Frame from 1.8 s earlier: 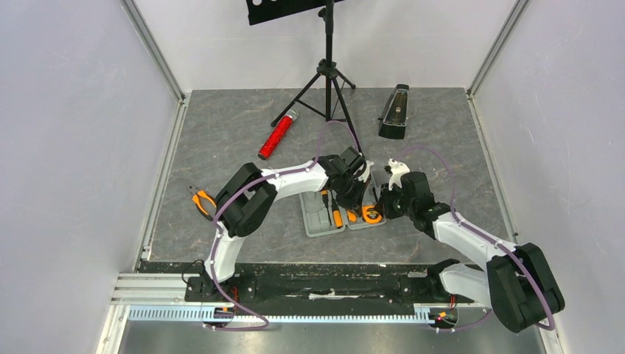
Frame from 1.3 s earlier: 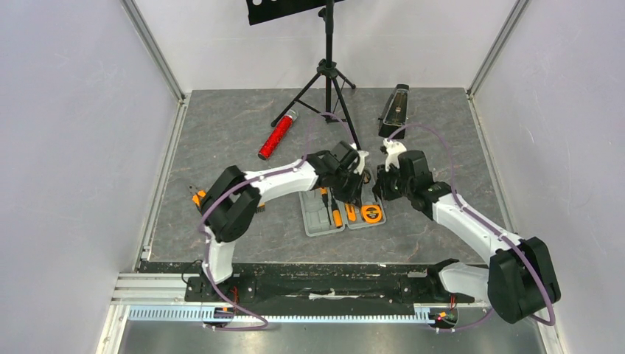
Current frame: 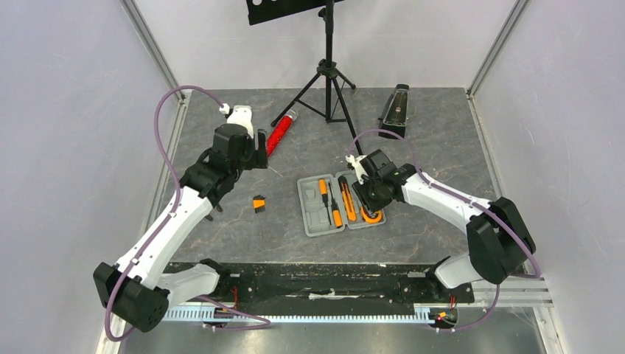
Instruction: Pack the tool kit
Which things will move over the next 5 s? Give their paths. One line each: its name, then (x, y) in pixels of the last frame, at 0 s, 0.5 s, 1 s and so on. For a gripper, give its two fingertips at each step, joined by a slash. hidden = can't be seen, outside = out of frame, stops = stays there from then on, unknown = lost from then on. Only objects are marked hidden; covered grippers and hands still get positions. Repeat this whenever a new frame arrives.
orange-handled pliers: (204, 202) (204, 202) (204, 202) (204, 202) (204, 202) (204, 202) (209, 191) (259, 177) (295, 179) (308, 189) (307, 193)
robot's left gripper: (238, 150)/(263, 151) (229, 153)/(255, 154) (227, 154)/(252, 154) (230, 155)/(255, 155) (202, 195)/(224, 185) (207, 201)/(219, 194) (219, 189)/(219, 189) (267, 172)/(267, 172) (295, 189)/(295, 189) (299, 201)/(299, 201) (305, 204)/(305, 204)
robot's right gripper: (365, 211)/(372, 206) (367, 217)/(373, 213) (367, 217)/(373, 213) (359, 190)/(369, 184) (359, 203)/(372, 195) (360, 200)/(373, 191) (363, 201)/(376, 192) (363, 198)/(378, 190) (355, 189)/(367, 178) (331, 191)/(336, 178) (318, 203)/(321, 194)

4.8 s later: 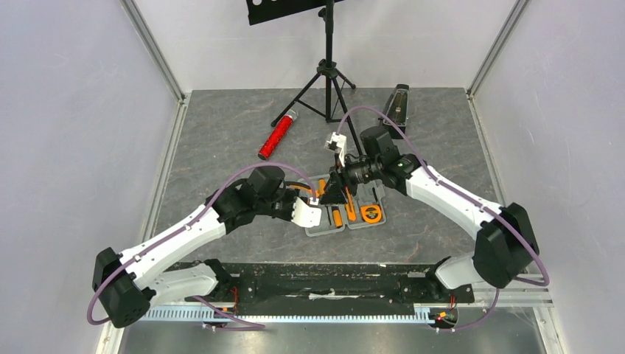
orange-handled pliers: (306, 192) (310, 196) (312, 196) (317, 188) (318, 192) (316, 197) (314, 199) (313, 201) stops
robot's left gripper: (302, 202)/(302, 202) (304, 204)/(304, 204) (305, 192)/(303, 203) (276, 164)/(291, 182) (274, 177)/(293, 179) (288, 188)/(303, 186) (292, 192)/(303, 190) (295, 194)/(304, 192) (293, 192)/(301, 190) (284, 187)/(293, 184) (295, 194)/(303, 192)
robot's right gripper: (321, 200)/(324, 190) (319, 208)/(321, 202) (322, 205)/(322, 204) (322, 202)/(323, 202) (318, 199)/(319, 199) (317, 207)/(318, 208) (312, 208)/(313, 209) (307, 210)/(315, 215) (298, 206)/(318, 210) (296, 199)/(318, 196) (307, 197)/(328, 186)

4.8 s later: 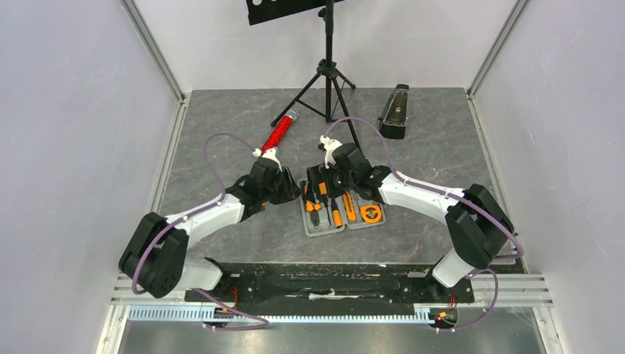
robot's right gripper: (306, 196)/(328, 187) (313, 197)/(327, 188) (315, 193)/(318, 191) (315, 192)/(316, 192) (315, 186)/(318, 184) (318, 181)/(322, 179) (319, 189)/(320, 188) (319, 189)/(320, 189) (314, 187)/(316, 187) (307, 194)/(308, 193) (306, 196)/(306, 196)

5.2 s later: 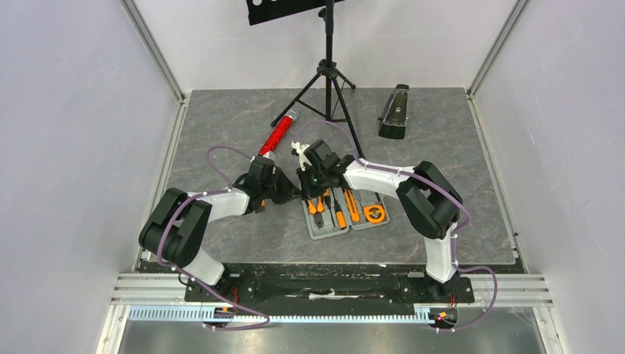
robot's left gripper: (301, 193)/(302, 193) (301, 193)/(302, 193) (296, 191)/(301, 188) (300, 191)/(307, 188) (300, 195)/(306, 193) (301, 195)/(307, 193) (298, 193)/(305, 191) (290, 185)/(296, 182) (263, 188)/(270, 184) (249, 200)/(263, 195) (249, 204)/(263, 200)
robot's right gripper: (305, 198)/(305, 198) (304, 193)/(306, 191) (316, 188)/(318, 187) (314, 191)/(317, 189) (318, 191)/(319, 190) (317, 191)/(317, 191) (308, 196)/(309, 195) (308, 197)/(308, 197) (309, 197)/(309, 197) (309, 190)/(315, 185) (347, 171)/(358, 167)

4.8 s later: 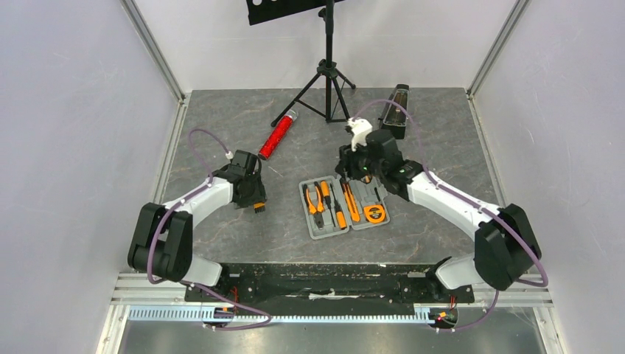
grey tool case with tools: (345, 203) (345, 203) (345, 203) (345, 203) (333, 205) (313, 209) (306, 210) stops
orange-handled pliers: (315, 205) (315, 205) (315, 205) (315, 205) (303, 207) (285, 207) stops
hex key set in orange holder: (259, 203) (259, 203) (259, 203) (260, 204) (276, 200) stops
robot's left gripper: (248, 204)/(263, 201) (251, 202)/(264, 199) (253, 203)/(265, 200) (255, 203)/(264, 201) (263, 189)/(272, 187) (284, 187)/(288, 187) (274, 186)/(288, 186) (266, 194)/(281, 196) (263, 200)/(274, 197) (269, 197)/(275, 193) (270, 194)/(275, 191)
robot's right gripper: (336, 169)/(346, 163) (354, 173)/(365, 169) (359, 171)/(371, 168) (372, 178)/(385, 177) (369, 194)/(380, 194) (340, 211)/(349, 209) (346, 200)/(358, 197) stops

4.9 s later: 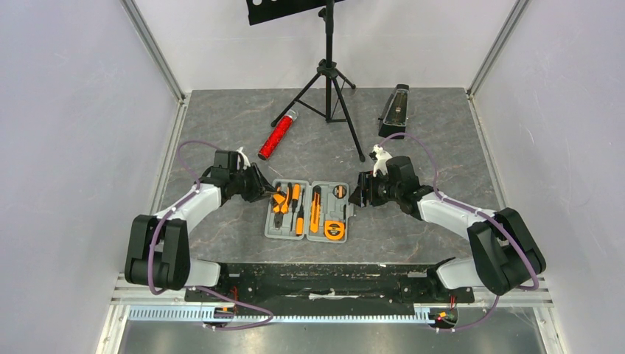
hex key set in orange holder: (278, 198) (279, 198) (279, 198) (281, 196) (282, 194) (287, 187) (318, 197) (339, 205) stops
robot's left gripper: (271, 194)/(276, 191) (266, 202)/(273, 197) (269, 199)/(275, 195) (272, 198)/(274, 195) (275, 193)/(275, 193) (278, 185)/(278, 185) (314, 187)/(314, 187) (333, 199)/(333, 199) (337, 196)/(337, 196) (336, 205)/(336, 205) (329, 203)/(336, 196)

